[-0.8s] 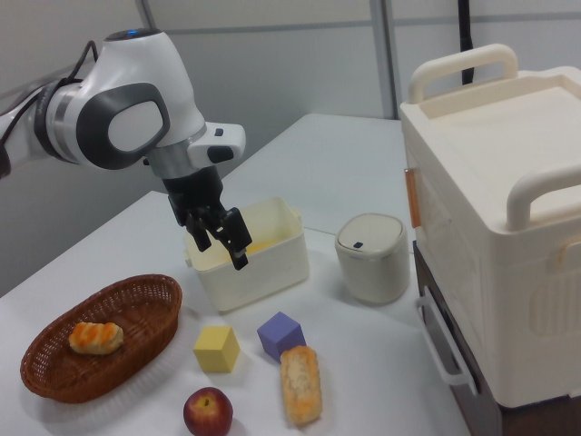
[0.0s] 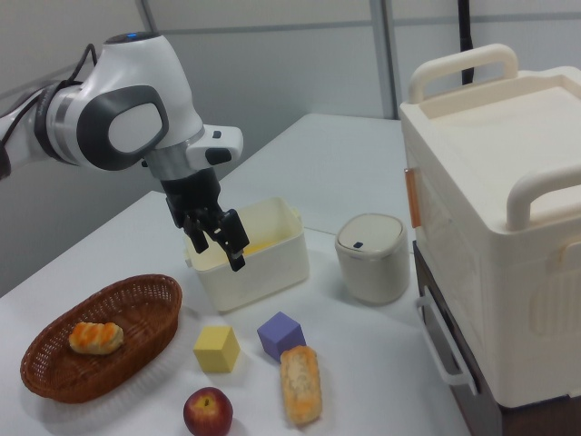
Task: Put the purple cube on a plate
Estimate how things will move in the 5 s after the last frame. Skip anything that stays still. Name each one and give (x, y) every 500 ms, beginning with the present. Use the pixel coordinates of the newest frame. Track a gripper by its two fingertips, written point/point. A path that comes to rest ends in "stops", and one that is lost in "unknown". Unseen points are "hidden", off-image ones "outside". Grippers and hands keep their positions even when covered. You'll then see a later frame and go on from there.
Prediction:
purple cube: (281, 336) (281, 336) (281, 336) (282, 336) (283, 337) (284, 337) (309, 347) (347, 362) hidden hidden hidden
long flat bread: (300, 384) (300, 384) (300, 384) (301, 385) (302, 386) (304, 387) (301, 393) (298, 403) (301, 405) (305, 405) hidden
gripper: (239, 267)/(206, 251) (251, 283)/(218, 267) (277, 310)/(246, 293) (296, 335)/(266, 316) (295, 339)/(266, 321) (292, 344)/(273, 334) (310, 337)/(289, 327) (358, 359)/(330, 348) (405, 434)/(368, 421) outside outside

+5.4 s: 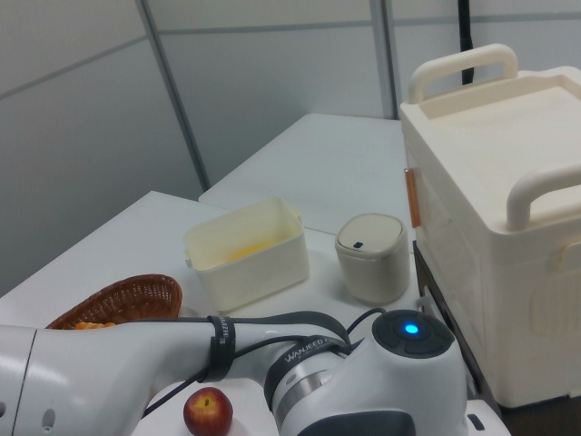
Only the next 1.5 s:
gripper: outside outside (362, 379)/(316, 353) (283, 299)/(246, 281)

